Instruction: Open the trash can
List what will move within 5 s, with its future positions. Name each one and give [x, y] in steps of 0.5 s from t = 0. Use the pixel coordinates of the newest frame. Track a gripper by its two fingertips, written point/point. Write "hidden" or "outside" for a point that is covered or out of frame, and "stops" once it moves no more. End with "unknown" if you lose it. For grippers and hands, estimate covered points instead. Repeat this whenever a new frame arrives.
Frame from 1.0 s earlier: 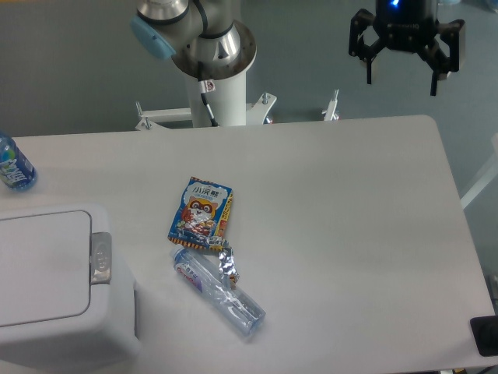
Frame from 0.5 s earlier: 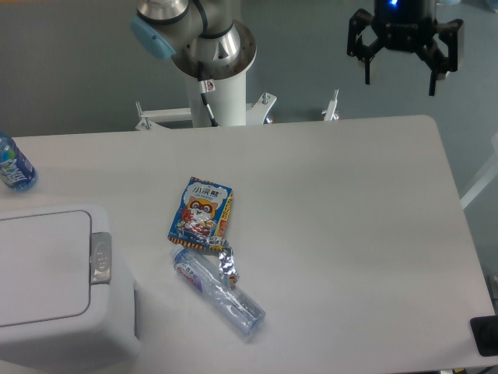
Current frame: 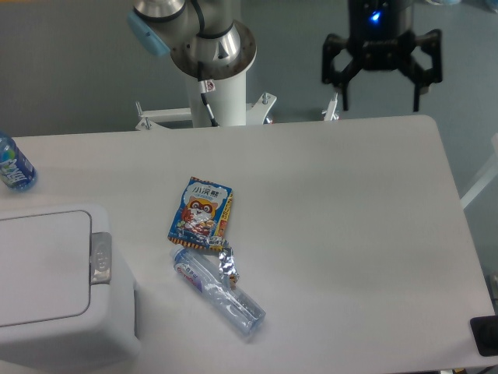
gripper: [419, 108]/[355, 109] [334, 161]/[271, 167] [236, 226]/[171, 236] [190, 242]/[123, 247] [174, 251]/[110, 254] [186, 252]/[123, 256] [187, 254]/[125, 259] stops

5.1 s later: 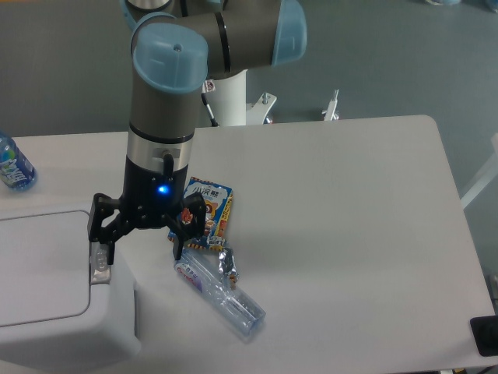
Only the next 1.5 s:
white trash can lid: [44, 267] [25, 253] hidden hidden
gripper: [185, 257]/[124, 263] [184, 259]/[124, 265] [184, 260]/[123, 265] [227, 250]/[163, 253]

